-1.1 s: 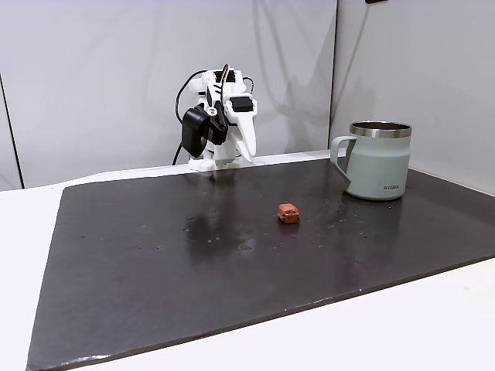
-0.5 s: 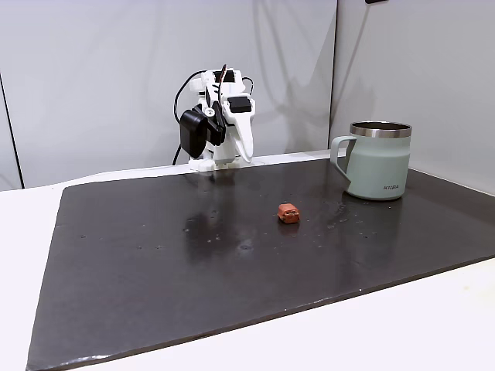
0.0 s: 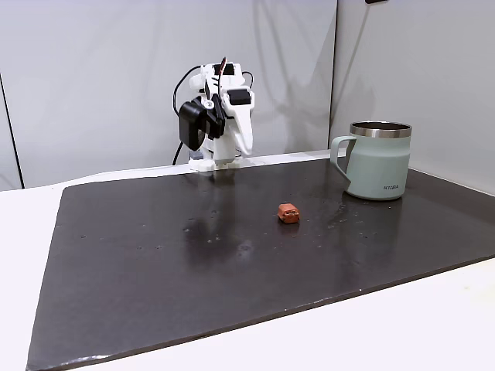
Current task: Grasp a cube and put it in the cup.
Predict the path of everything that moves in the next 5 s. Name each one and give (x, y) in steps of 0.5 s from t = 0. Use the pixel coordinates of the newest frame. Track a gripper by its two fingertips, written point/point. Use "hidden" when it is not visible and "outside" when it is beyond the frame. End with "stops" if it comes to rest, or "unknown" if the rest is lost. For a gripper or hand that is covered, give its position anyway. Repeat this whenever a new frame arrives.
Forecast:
white robot gripper: (250, 150)/(247, 155) (257, 133)/(255, 138) (260, 151)/(257, 154) (267, 161)/(265, 163) (277, 167)/(274, 167) (287, 176)/(280, 172) (291, 189)/(282, 181) (292, 209)/(282, 197) (291, 223)/(282, 209) (287, 225)/(280, 212) (284, 215)/(280, 207)

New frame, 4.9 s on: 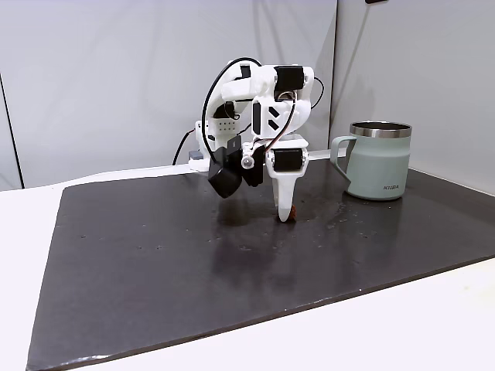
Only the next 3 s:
small orange-red cube: (286, 212) (291, 184) (291, 117) (330, 90) (363, 93) (374, 102) hidden
white robot gripper: (283, 221)/(279, 212) (288, 193)/(284, 186) (287, 123)/(284, 121) (332, 92)/(322, 98) (372, 94)/(355, 101) (386, 102)/(367, 110) (391, 105)/(365, 115)

